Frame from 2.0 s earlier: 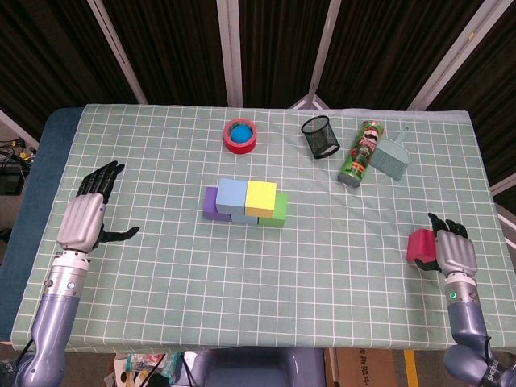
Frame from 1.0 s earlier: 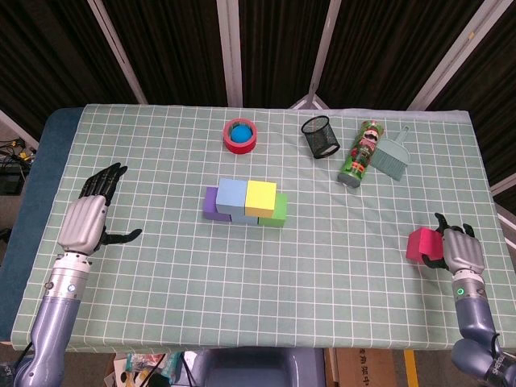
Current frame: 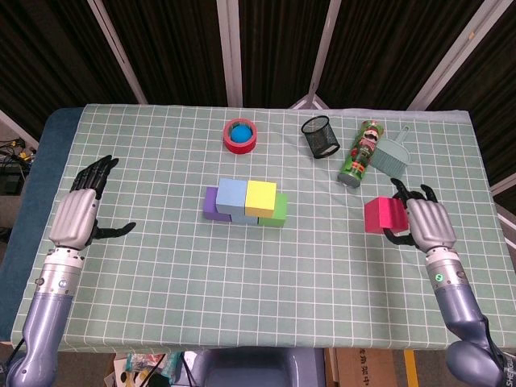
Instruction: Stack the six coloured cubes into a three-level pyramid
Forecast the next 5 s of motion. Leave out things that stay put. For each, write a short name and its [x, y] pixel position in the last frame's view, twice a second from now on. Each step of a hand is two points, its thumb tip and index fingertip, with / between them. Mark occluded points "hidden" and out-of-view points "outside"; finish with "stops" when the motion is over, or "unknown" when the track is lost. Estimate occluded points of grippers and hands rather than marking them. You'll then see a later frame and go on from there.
red cube: [385, 215] [334, 189] [284, 185] [272, 178] [260, 185] [249, 187] [245, 185] [246, 184] stops
left robot hand: [135, 224]/[118, 160] [120, 218]/[102, 154] [110, 213]/[91, 148] [110, 213]/[91, 148] [109, 211]/[89, 146] [109, 211]/[89, 146] [109, 211]/[89, 146] [110, 212]/[91, 147] [112, 213]/[93, 148] stops
right robot hand: [385, 230]/[392, 179] [333, 206]/[335, 151] [280, 202]/[278, 147] [265, 193]/[276, 139] [255, 201]/[264, 147] [243, 202]/[253, 149] [239, 201]/[249, 148] [240, 199]/[248, 146] stops

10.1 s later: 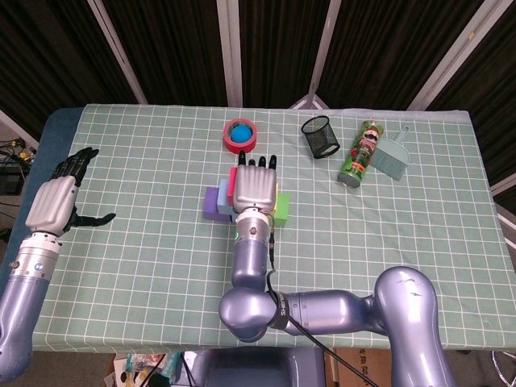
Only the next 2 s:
left robot hand: [115, 214]/[98, 150] [114, 215]/[98, 150] [116, 217]/[101, 153] [116, 228]/[102, 165] [103, 249]/[85, 190]
right robot hand: [237, 205]/[242, 151] [241, 212]/[245, 157] [277, 218]/[281, 163] [355, 227]/[365, 175] [420, 249]/[439, 199]

